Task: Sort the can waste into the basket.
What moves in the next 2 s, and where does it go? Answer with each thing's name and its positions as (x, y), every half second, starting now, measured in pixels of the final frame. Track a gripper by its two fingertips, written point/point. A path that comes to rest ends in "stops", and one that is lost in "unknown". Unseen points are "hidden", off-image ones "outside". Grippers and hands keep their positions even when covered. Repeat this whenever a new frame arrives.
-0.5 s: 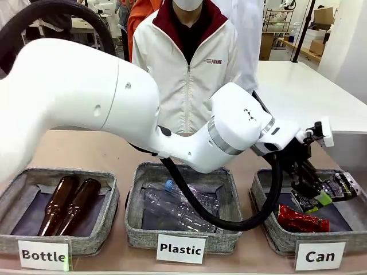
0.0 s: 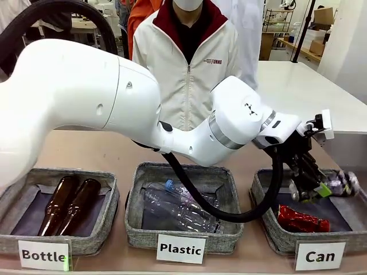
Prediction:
black drink can: (324, 186) (300, 198) (290, 201) stops
robot's left gripper: (328, 196)/(326, 177) (330, 186)/(327, 164) (276, 143)/(264, 129) (148, 84)/(143, 100) outside/(9, 122)
robot's right gripper: outside outside outside outside (350, 153)/outside

